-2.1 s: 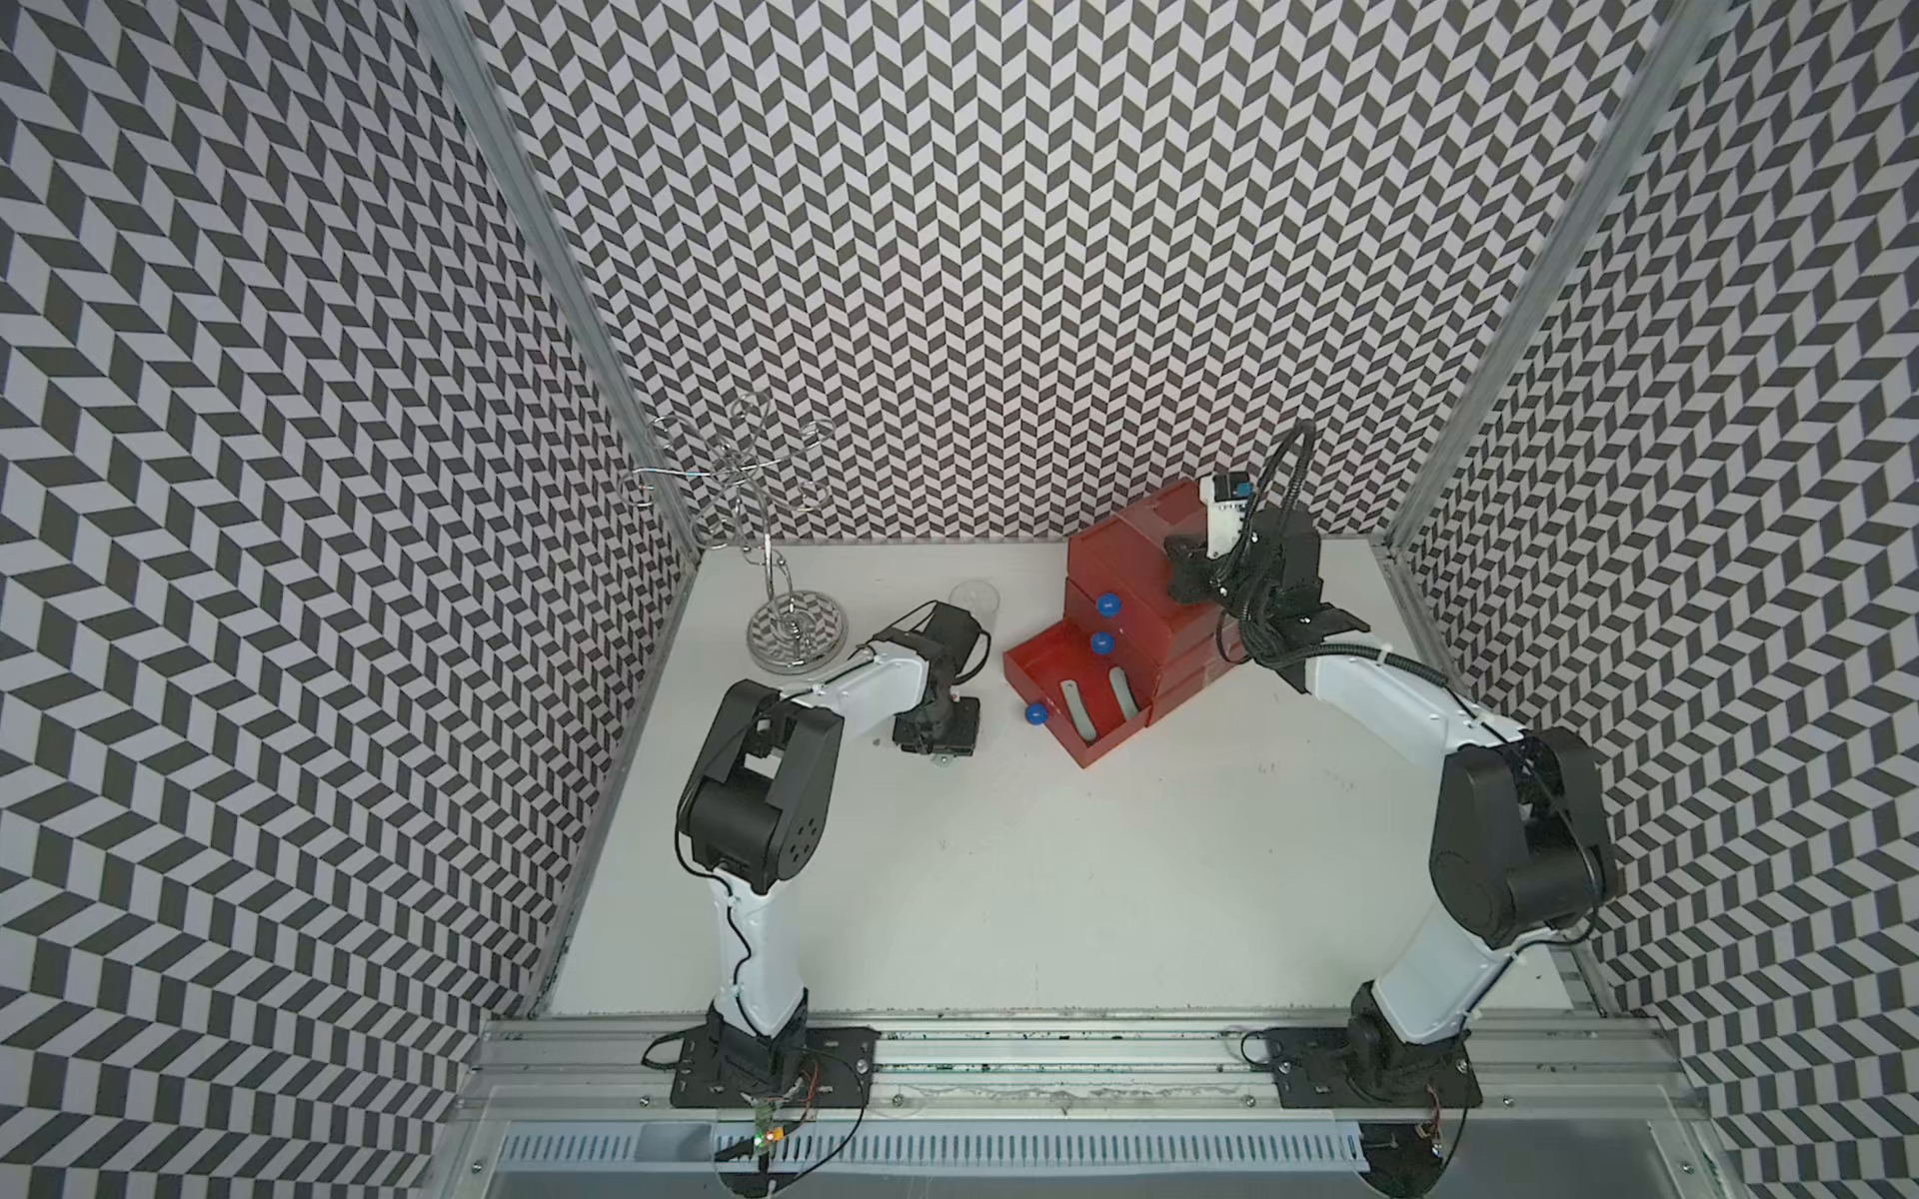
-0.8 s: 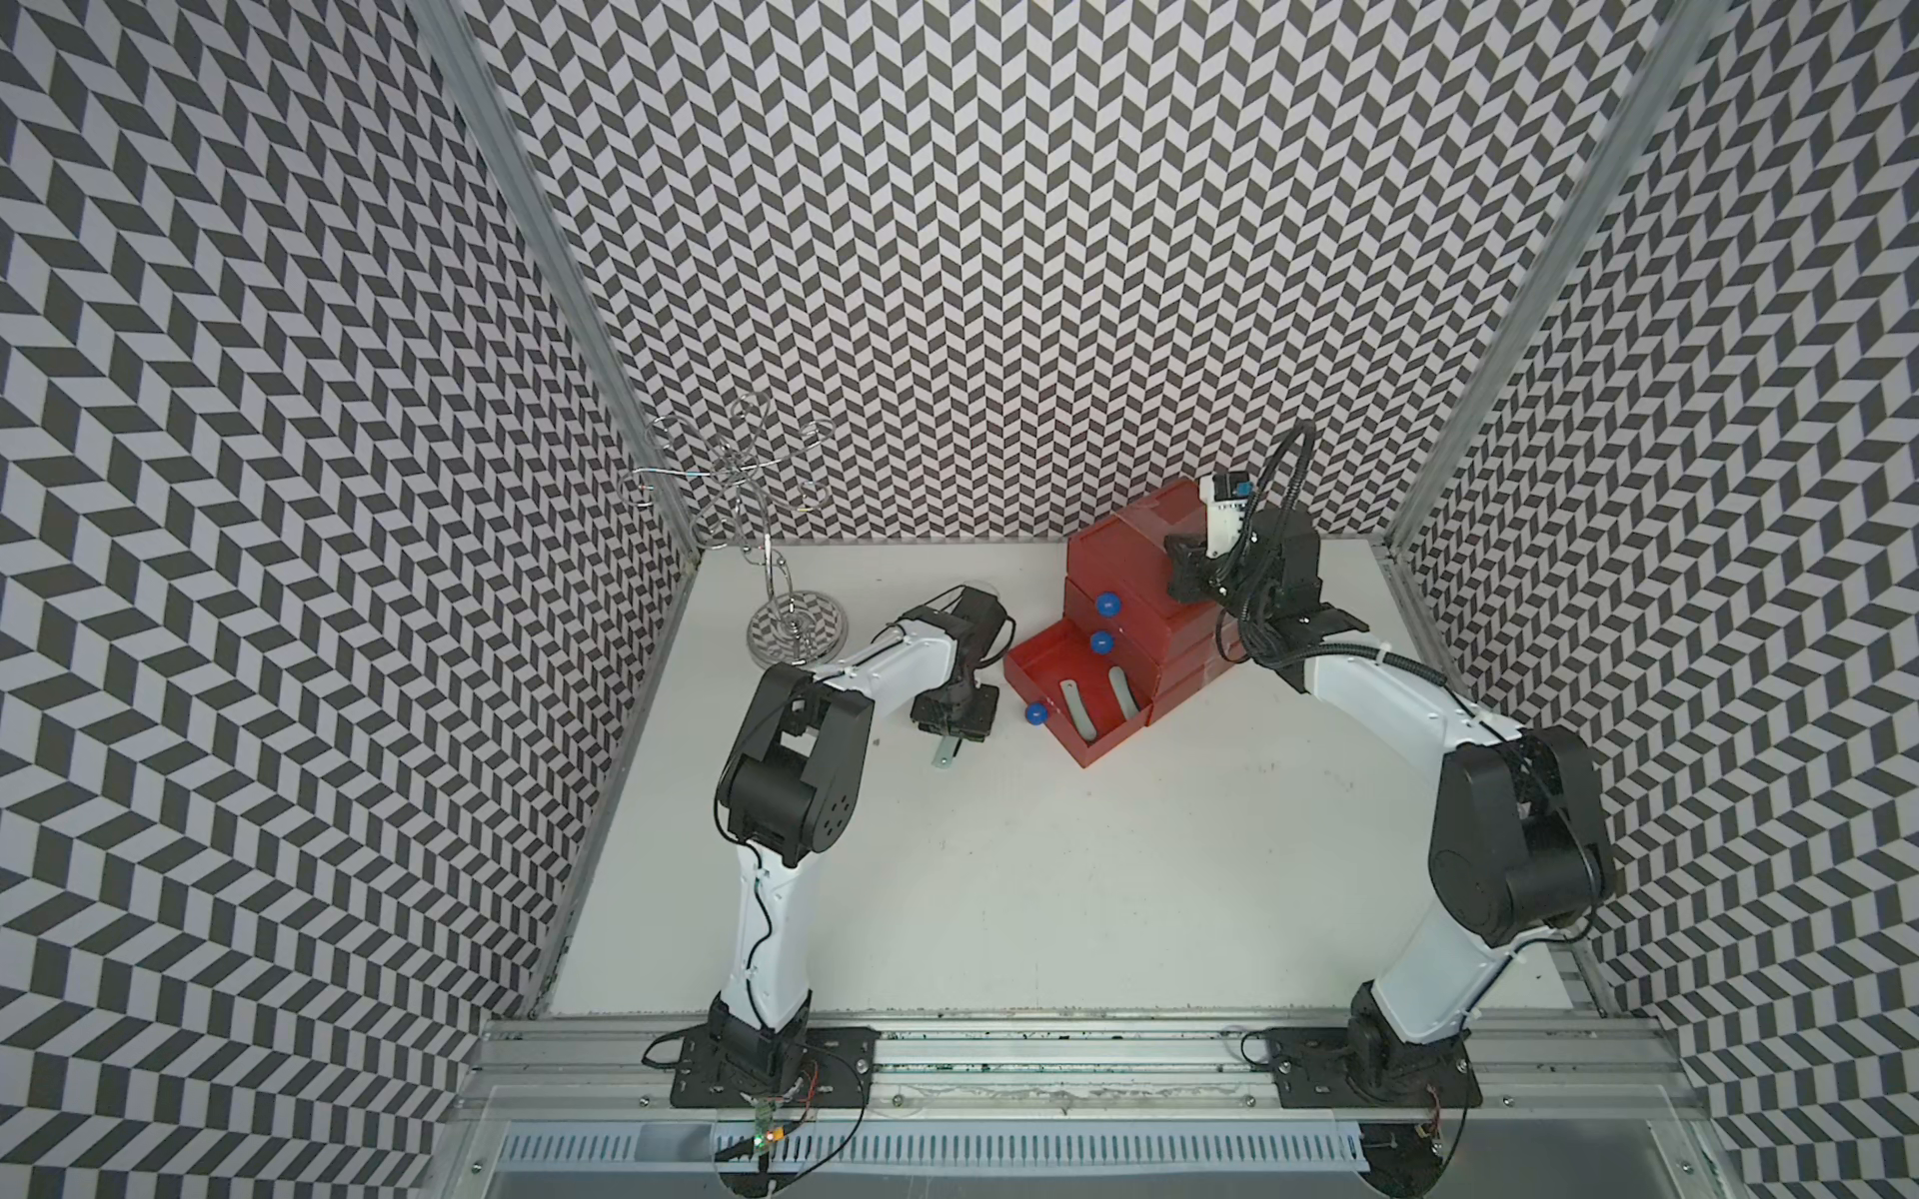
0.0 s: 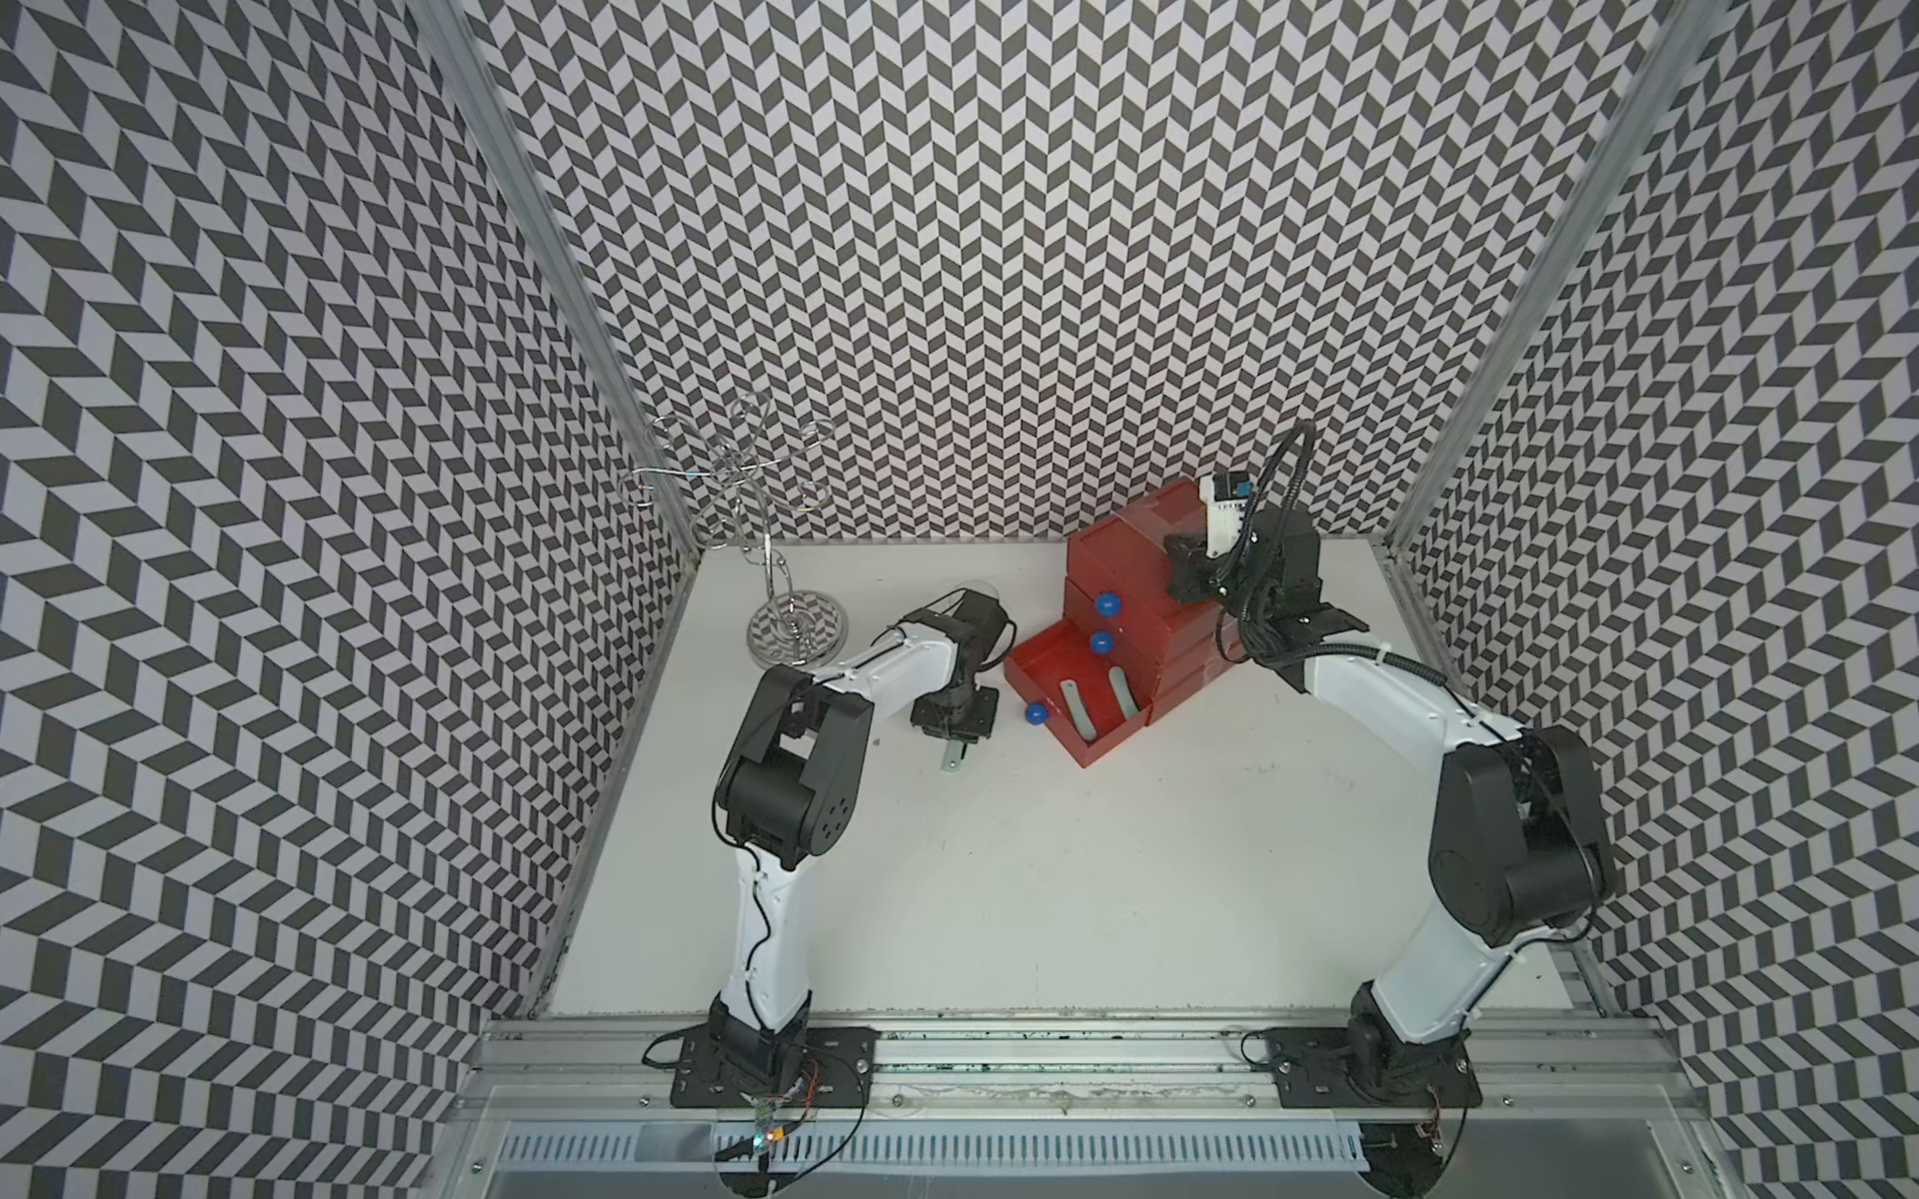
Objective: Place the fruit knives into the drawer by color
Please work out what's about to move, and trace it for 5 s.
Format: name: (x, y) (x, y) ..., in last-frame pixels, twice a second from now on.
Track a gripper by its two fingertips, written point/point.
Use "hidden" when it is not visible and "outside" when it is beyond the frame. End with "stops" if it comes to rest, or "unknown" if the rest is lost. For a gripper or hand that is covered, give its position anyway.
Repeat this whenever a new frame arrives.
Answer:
pale green fruit knife: (954, 746) (959, 726) (1005, 691) (1052, 676) (1079, 687) (1085, 698) (1088, 710) (1100, 707) (1100, 707) (1106, 704) (1119, 697)
left gripper: (948, 737)/(963, 740) (953, 717)/(968, 720) (997, 682)/(1012, 680) (1043, 667)/(1059, 662) (1070, 678)/(1082, 672) (1076, 689)/(1088, 683) (1079, 695)/(1094, 689) (1070, 689)/(1091, 677) (1044, 720)/(1057, 706) (1042, 728)/(1050, 713) (1060, 711)/(1067, 697)

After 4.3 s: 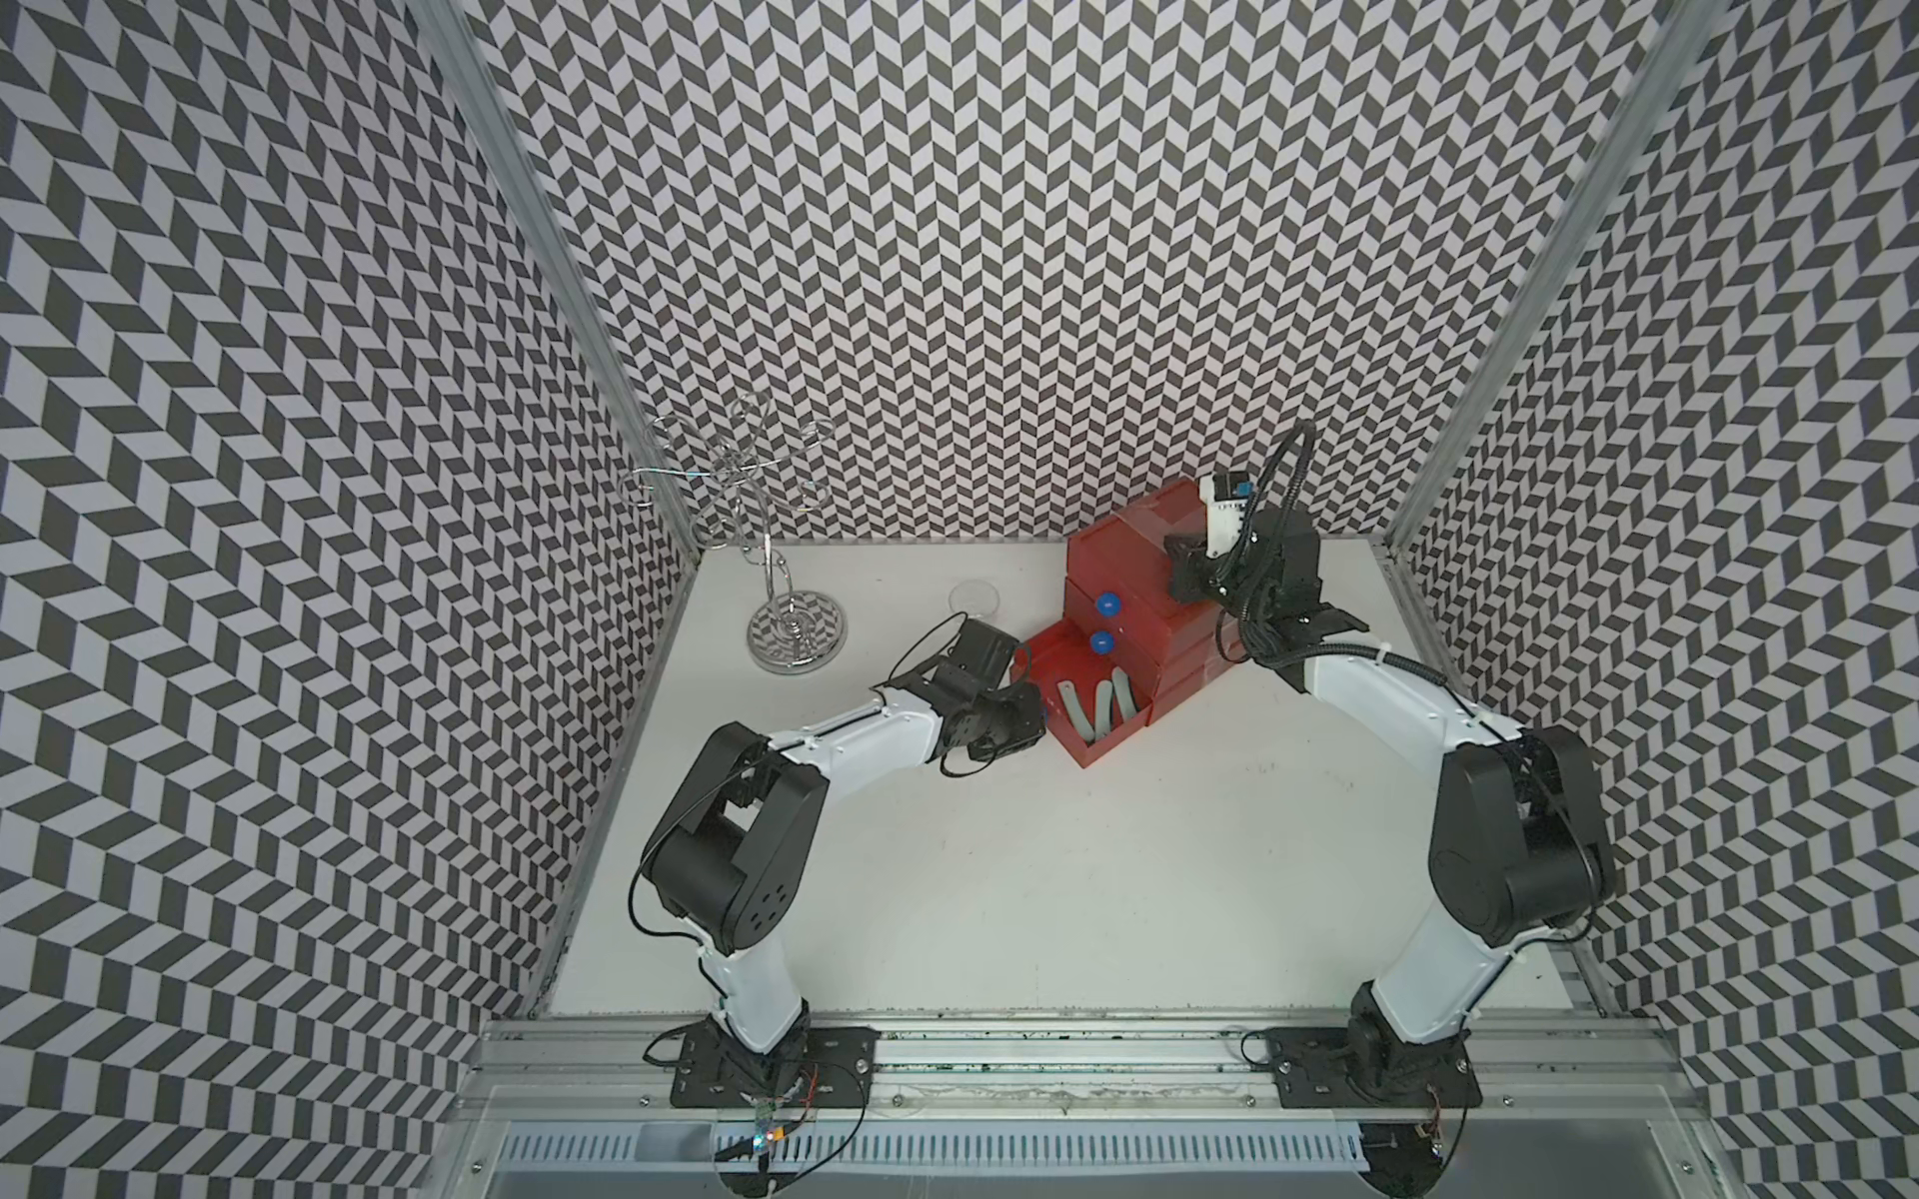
pale green fruit knife: (1100, 707) (1114, 700) (1127, 693) (1139, 688) hidden hidden hidden hidden hidden hidden hidden
red drawer with blue knob: (1088, 686) (1104, 678) (1120, 669) (1133, 664) (1141, 659) stops
left gripper: (1035, 734)/(1043, 719) (1053, 717)/(1060, 704) (1071, 700)/(1077, 688) (1087, 691)/(1093, 679) (1098, 688)/(1104, 676) (1107, 683)/(1113, 673) (1107, 684)/(1110, 674) (1095, 685)/(1097, 672) (1049, 677)/(1058, 648) (945, 684)/(968, 633) (812, 686)/(853, 667)
right gripper: (1169, 543)/(1178, 588) (1169, 543)/(1178, 588) (1169, 543)/(1178, 588) (1169, 543)/(1178, 588) (1169, 543)/(1178, 588) (1169, 543)/(1178, 588) (1171, 544)/(1180, 590) (1180, 557)/(1188, 605) (1207, 601)/(1214, 648) (1230, 641)/(1253, 687) (1244, 684)/(1308, 702)

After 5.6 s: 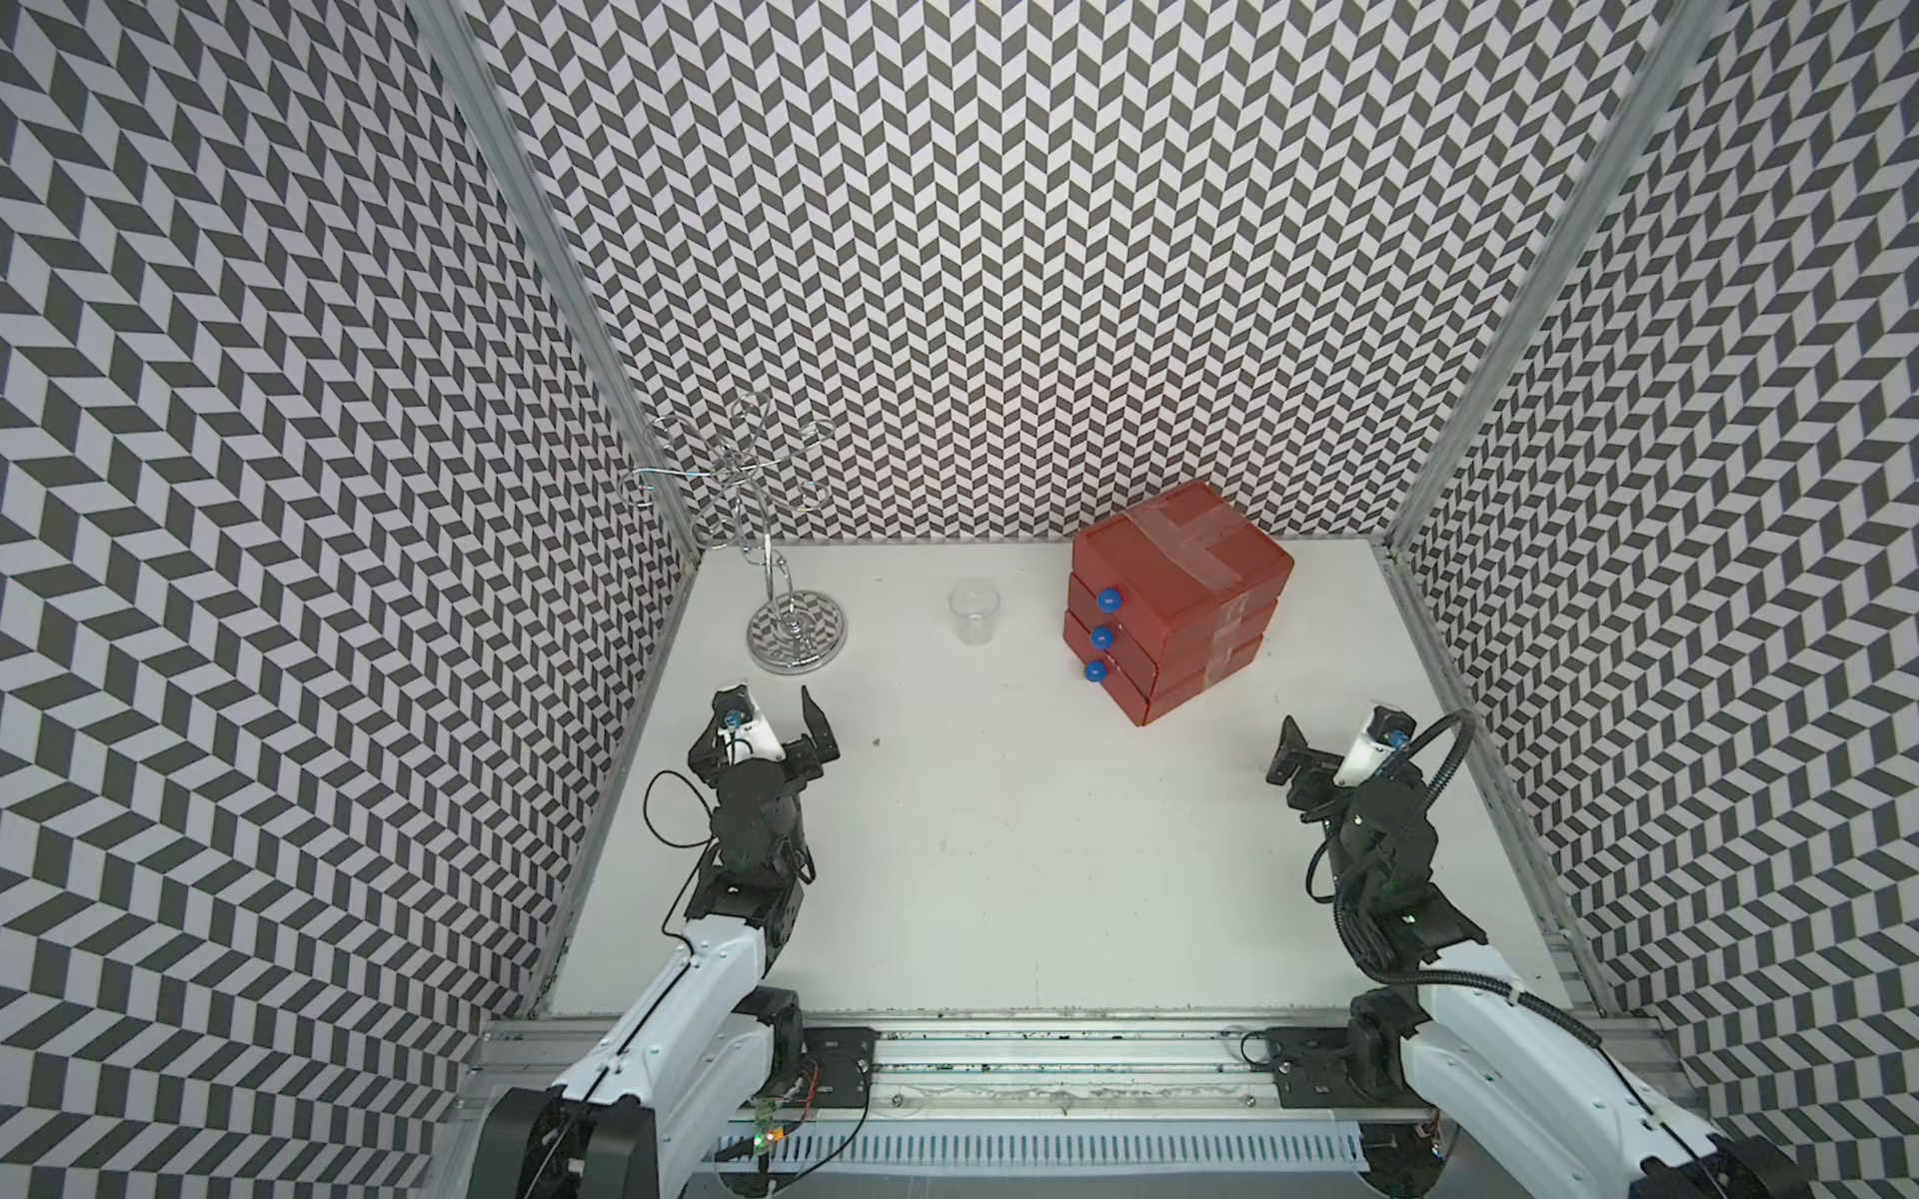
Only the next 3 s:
right gripper: (1286, 716)/(1370, 719) (1292, 725)/(1373, 731) (1299, 707)/(1378, 711) (1304, 689)/(1382, 692) (1298, 694)/(1376, 697) (1291, 694)/(1369, 697) (1286, 674)/(1364, 677)

